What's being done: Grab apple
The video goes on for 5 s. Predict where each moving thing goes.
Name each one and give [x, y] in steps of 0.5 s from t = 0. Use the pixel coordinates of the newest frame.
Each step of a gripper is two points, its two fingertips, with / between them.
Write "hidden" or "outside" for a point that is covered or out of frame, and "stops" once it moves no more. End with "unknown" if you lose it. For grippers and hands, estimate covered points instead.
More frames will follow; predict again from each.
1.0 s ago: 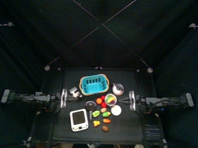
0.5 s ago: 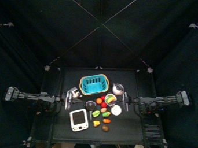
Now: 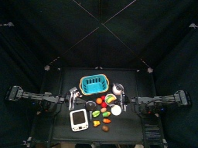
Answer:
robot's right gripper: [112, 103]/[112, 103] [109, 103]/[109, 103] [104, 108]/[104, 105] [103, 107]/[104, 102] [102, 108]/[104, 103] [101, 110]/[104, 105] [102, 109]/[105, 103] stops

